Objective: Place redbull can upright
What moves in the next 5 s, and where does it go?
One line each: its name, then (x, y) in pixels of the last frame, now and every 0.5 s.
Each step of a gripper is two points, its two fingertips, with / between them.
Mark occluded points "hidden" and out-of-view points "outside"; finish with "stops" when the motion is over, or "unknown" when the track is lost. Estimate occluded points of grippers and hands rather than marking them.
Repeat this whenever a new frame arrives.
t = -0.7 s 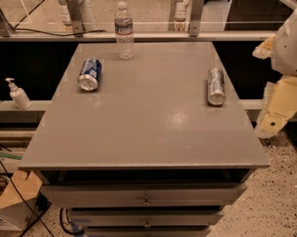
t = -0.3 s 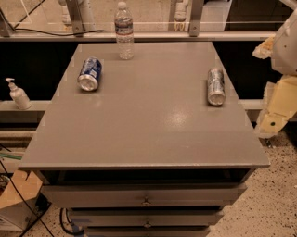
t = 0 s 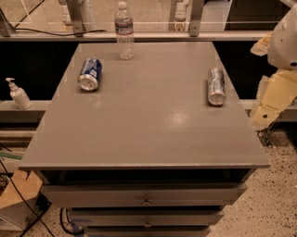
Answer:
silver Red Bull can: (216, 87) (216, 87) (216, 87) (216, 87) (216, 87) (216, 87) (216, 87) (217, 86) (217, 86) (219, 87) (223, 88)
robot gripper: (253, 126)/(252, 50) (237, 106)/(247, 44) (227, 96)/(247, 44) (222, 92)/(248, 47) (216, 87)/(250, 50) (208, 83)/(241, 55) (203, 82)/(231, 58) (202, 83)/(226, 61) (201, 85)/(222, 64) (201, 84)/(217, 68) (203, 81)/(210, 72)

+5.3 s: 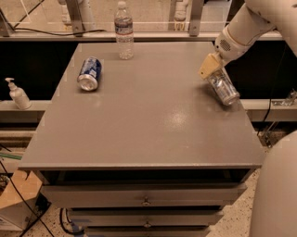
silver Red Bull can: (221, 84) (216, 70) (210, 55) (212, 58) (212, 57) (212, 56) (213, 59) (213, 62) (215, 64) (216, 68) (217, 72)
robot gripper: (200, 76)/(207, 66) (196, 59)/(201, 50) (189, 41)/(195, 28) (190, 45)/(195, 31) (191, 46)/(194, 30) (192, 47)/(195, 30) (196, 50)/(199, 33) (200, 52)/(203, 36) (203, 54)/(207, 38) (205, 58)/(209, 43) (205, 64)/(213, 42)

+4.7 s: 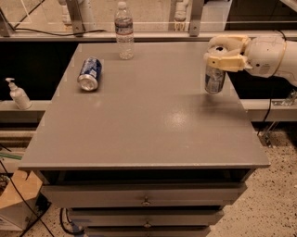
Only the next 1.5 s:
silver Red Bull can: (216, 69) (217, 73) (218, 77) (219, 79)
robot gripper: (205, 59)/(209, 44) (205, 66)/(214, 41) (205, 73)/(219, 38) (205, 78)/(222, 36)

